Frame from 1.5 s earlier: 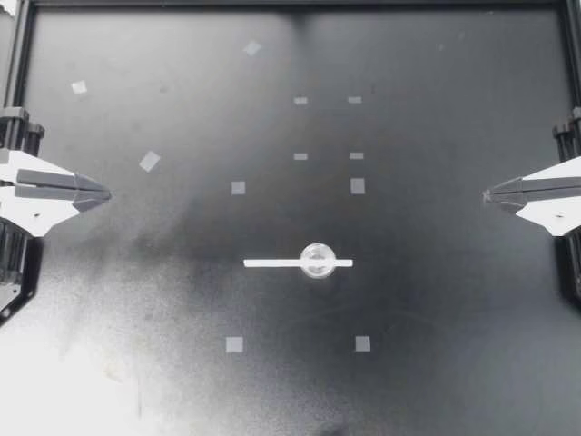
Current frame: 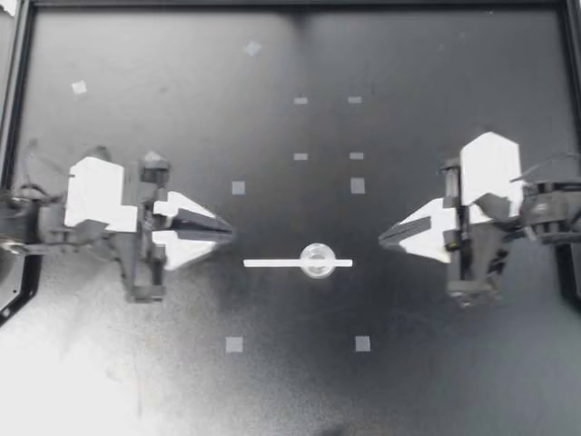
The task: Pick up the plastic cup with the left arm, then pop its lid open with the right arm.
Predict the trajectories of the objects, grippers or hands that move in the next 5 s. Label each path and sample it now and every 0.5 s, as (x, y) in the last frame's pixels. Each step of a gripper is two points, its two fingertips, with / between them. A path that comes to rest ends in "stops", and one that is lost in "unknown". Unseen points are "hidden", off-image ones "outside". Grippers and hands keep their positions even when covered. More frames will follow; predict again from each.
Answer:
clear plastic cup with lid: (318, 261) (318, 261) (318, 261) (318, 261) (318, 261) (318, 261) (321, 262) (323, 263) (326, 269) stops
robot's left gripper: (223, 218)/(223, 241) (250, 222)/(251, 261) (271, 227)/(272, 271) (288, 229)/(289, 277) (295, 229)/(296, 277) (304, 236)/(305, 284) (307, 236)/(308, 284) (309, 235)/(310, 283) (311, 235)/(312, 283) (314, 243)/(315, 290) (318, 244)/(318, 288)
robot's right gripper: (393, 234)/(393, 234) (352, 246)/(352, 246) (339, 252)/(339, 252) (339, 252)/(339, 252) (338, 253)/(338, 253) (338, 254)/(338, 254) (341, 256)/(341, 256) stops

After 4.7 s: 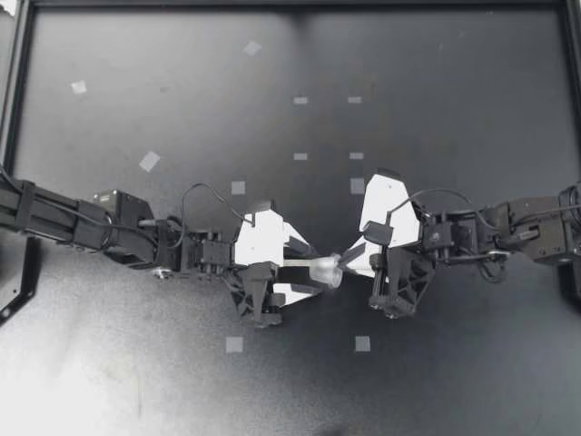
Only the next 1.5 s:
clear plastic cup with lid: (327, 271) (325, 272) (324, 257) (320, 242)
robot's left gripper: (314, 243)/(315, 290) (318, 251)/(319, 281) (314, 243)/(314, 263) (309, 227)/(309, 250)
robot's right gripper: (346, 258)/(346, 258) (345, 258)/(345, 258) (353, 263)/(360, 242) (347, 261)/(339, 245)

